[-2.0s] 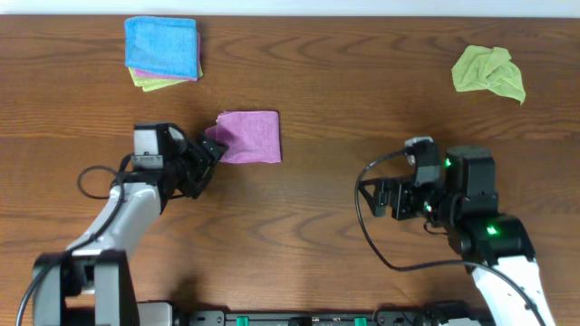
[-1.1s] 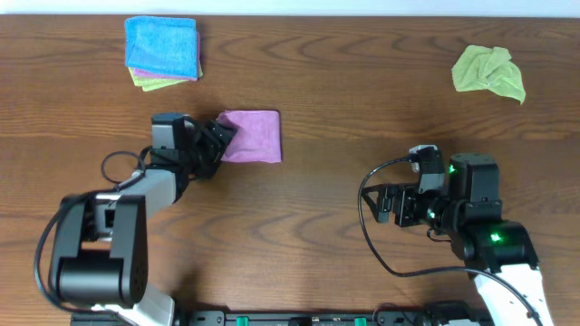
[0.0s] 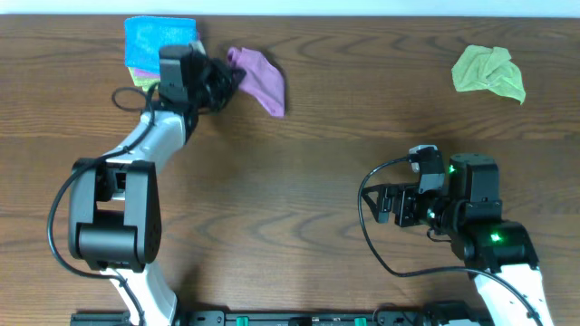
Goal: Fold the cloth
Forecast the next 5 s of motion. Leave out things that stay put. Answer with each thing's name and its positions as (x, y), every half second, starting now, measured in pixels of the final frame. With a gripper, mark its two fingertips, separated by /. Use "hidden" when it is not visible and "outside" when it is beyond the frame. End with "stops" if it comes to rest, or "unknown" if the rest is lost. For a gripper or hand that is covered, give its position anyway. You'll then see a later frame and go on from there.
folded purple cloth: (258, 80) (227, 37) (209, 28) (196, 26) (182, 24) (175, 32) (170, 39) (168, 43) stops
robot's left gripper: (243, 71)/(243, 70) (216, 19)/(216, 18) outside (178, 1)/(178, 0) (164, 21)/(165, 21) (150, 34)/(151, 33) (141, 46)/(141, 46) (132, 51)/(139, 43) (121, 58)/(143, 37) (107, 67)/(131, 44) (93, 58)/(125, 31)

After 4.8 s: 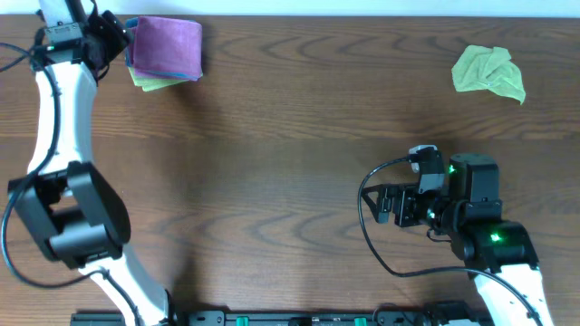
robot's left gripper: (93, 55)/(121, 29) (118, 72)/(151, 47) (153, 79)/(184, 57) (186, 94)/(223, 84) (199, 90)/(242, 90) (167, 140)/(212, 139) (157, 205)/(202, 204) (153, 224)/(198, 223) (149, 235)/(194, 235) stops

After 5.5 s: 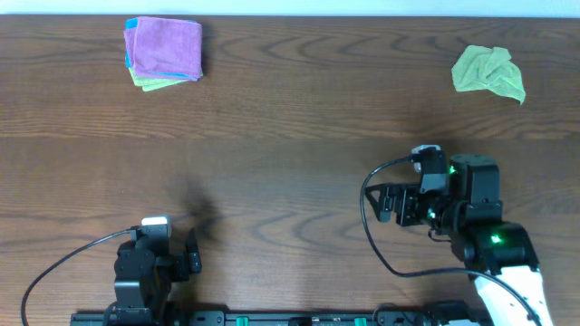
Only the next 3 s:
robot's right gripper: (368, 189)/(407, 185) (384, 208)/(428, 197) (398, 210)/(444, 200) (410, 203)/(461, 197) (423, 198)/(474, 202) stops

